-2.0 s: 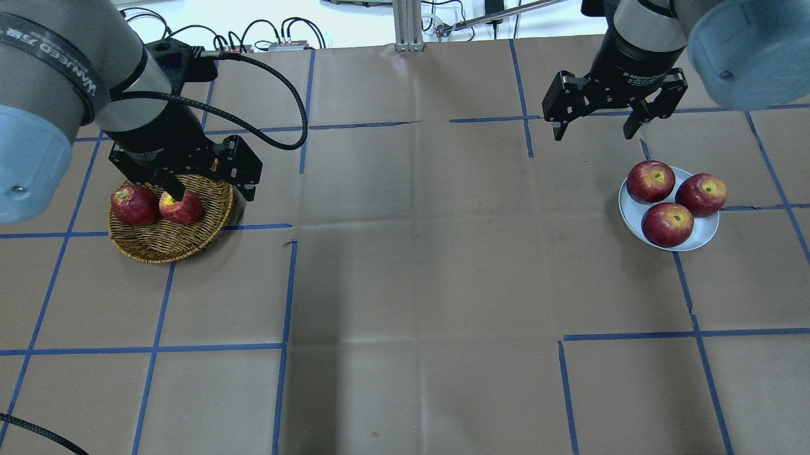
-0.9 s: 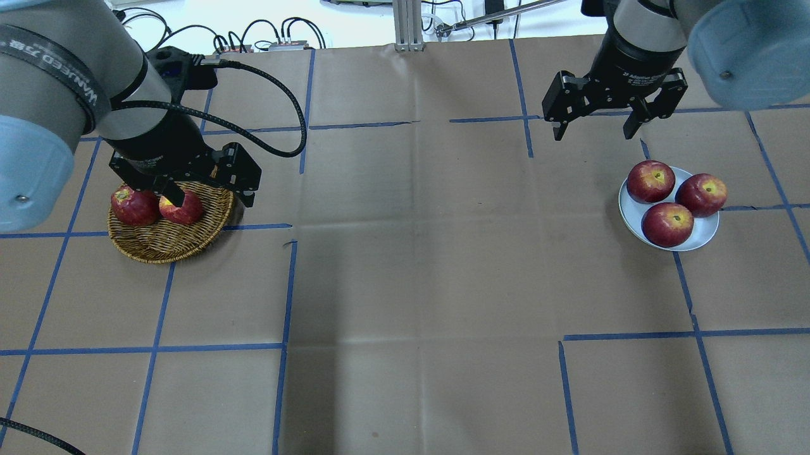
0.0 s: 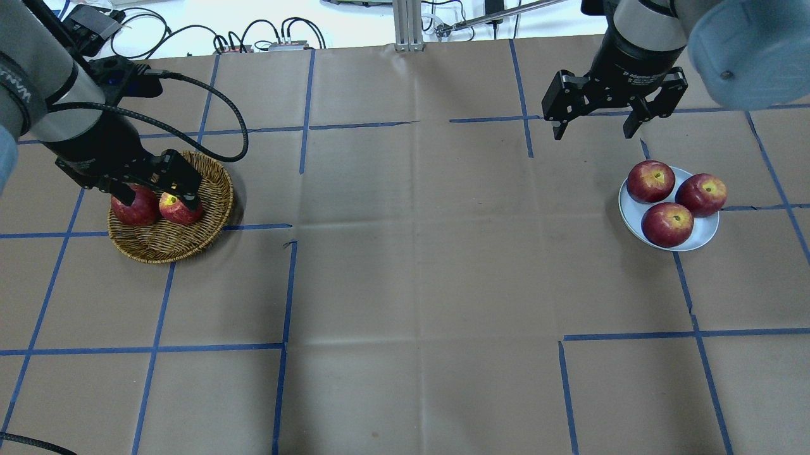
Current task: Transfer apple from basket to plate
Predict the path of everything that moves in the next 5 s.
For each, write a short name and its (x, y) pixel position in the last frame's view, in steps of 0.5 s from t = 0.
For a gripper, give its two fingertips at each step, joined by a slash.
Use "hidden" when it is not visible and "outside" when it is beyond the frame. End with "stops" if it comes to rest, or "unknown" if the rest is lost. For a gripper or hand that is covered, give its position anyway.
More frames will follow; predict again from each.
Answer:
red-yellow apple: (181, 206) (181, 206) (181, 206) (181, 206) (181, 206) (181, 206) (181, 206) (191, 195) (207, 182) (269, 178) (331, 174)
robot's left gripper: (138, 199)/(198, 204) (122, 200)/(176, 206) (119, 198)/(168, 203) (130, 190)/(173, 196) (142, 201)/(183, 206) (149, 199)/(190, 204) (155, 200)/(194, 204) (167, 199)/(192, 201) (190, 180)/(214, 182) (256, 164)/(283, 163) (335, 169)/(361, 167)

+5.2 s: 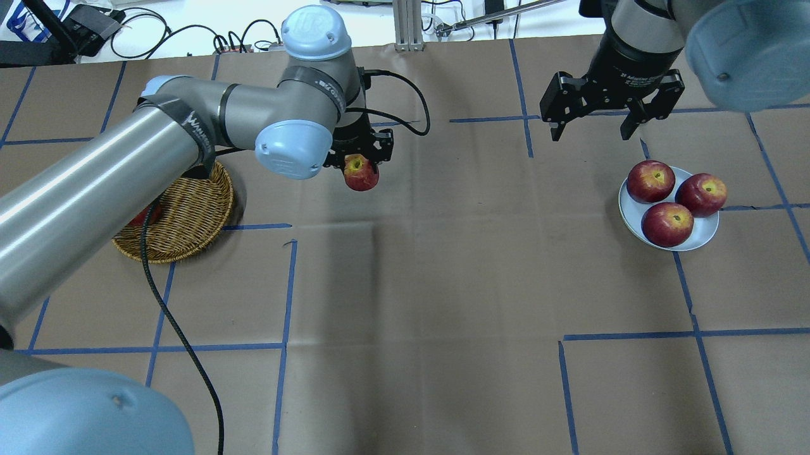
red-yellow apple: (361, 172) (404, 190) (410, 197) (407, 196) (406, 196) (406, 196) (406, 196) (406, 196) (406, 196) (406, 196) (412, 190)
robot's left gripper: (362, 172)/(388, 169) (389, 188)/(413, 186) (394, 195)/(419, 193) (388, 184)/(427, 181) (357, 159)/(405, 155) (288, 142)/(342, 139) (226, 142)/(287, 140) (190, 146)/(256, 145) (182, 150)/(250, 148) (174, 153)/(242, 150) (173, 155)/(241, 152)
robot's right gripper: (557, 135)/(621, 135) (556, 135)/(620, 135) (556, 136)/(620, 135) (556, 136)/(620, 135) (556, 136)/(619, 135) (547, 135)/(610, 135) (484, 132)/(544, 133) (421, 147)/(476, 148) (384, 166)/(433, 169) (382, 181)/(426, 184) (387, 190)/(429, 191)

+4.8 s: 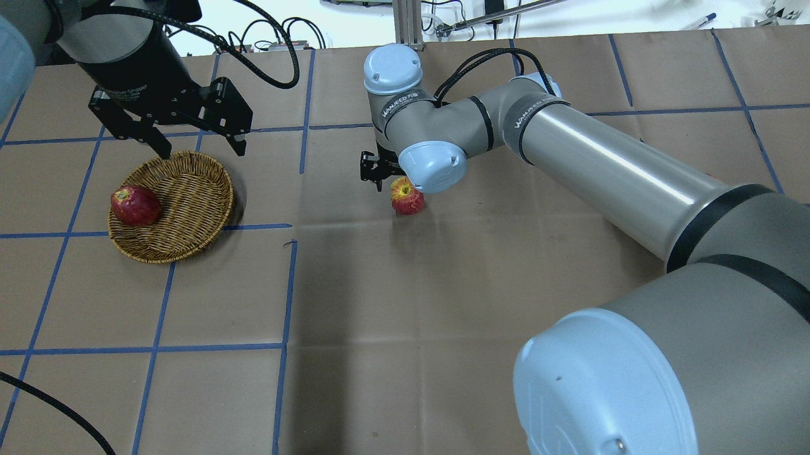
red-yellow apple: (406, 196) (423, 179) (440, 163) (456, 146) (555, 145) (655, 151) (697, 169) (698, 176) (692, 182) stops
robot's right gripper: (385, 187)/(428, 189) (391, 192)/(429, 194) (396, 180)/(422, 181) (434, 146)/(463, 148) (540, 134)/(570, 132) (640, 151)/(668, 145) (679, 173)/(705, 166) (677, 179)/(703, 171) (674, 177)/(714, 165) (662, 153)/(710, 137) (599, 140)/(657, 130)

